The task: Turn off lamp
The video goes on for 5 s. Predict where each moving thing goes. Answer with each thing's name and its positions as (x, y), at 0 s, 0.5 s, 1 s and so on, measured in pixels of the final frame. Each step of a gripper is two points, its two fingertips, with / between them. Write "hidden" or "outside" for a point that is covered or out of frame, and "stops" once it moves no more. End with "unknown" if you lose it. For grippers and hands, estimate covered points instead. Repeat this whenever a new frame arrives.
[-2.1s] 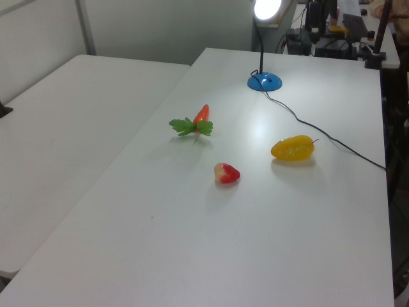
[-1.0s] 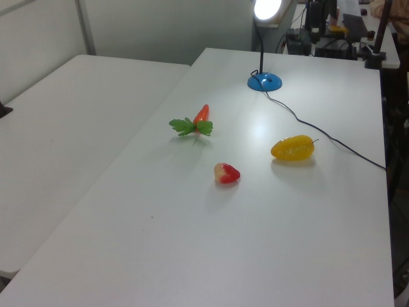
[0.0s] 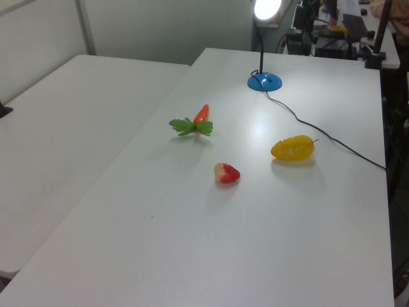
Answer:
gripper: (309, 32)/(299, 41) (304, 38)/(294, 46) (300, 43)/(300, 43) (284, 54)/(283, 54) (278, 59)/(278, 59) (276, 64)/(275, 64) (273, 70)/(273, 70) (272, 75)/(272, 75) (272, 76)/(272, 76) (269, 80)/(269, 80) (269, 80)/(269, 80)

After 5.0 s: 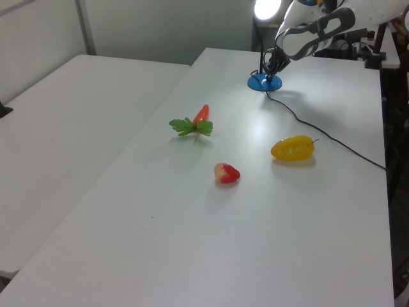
gripper: (269, 80)/(269, 80) (269, 80)/(269, 80) (269, 79)/(269, 79) (270, 79)/(270, 79) (269, 80)/(269, 80) (269, 79)/(269, 80) (269, 80)/(269, 80) (270, 80)/(269, 81) (274, 85)/(273, 85) (278, 83)/(278, 83) (292, 63)/(291, 65)

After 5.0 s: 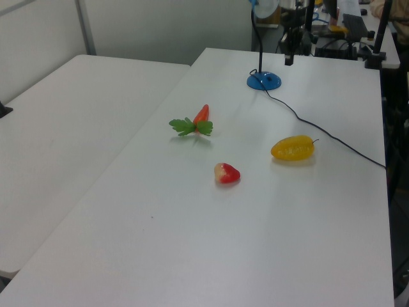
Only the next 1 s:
gripper: (289, 65)/(288, 66) (316, 46)/(312, 51) (316, 47)/(312, 57)

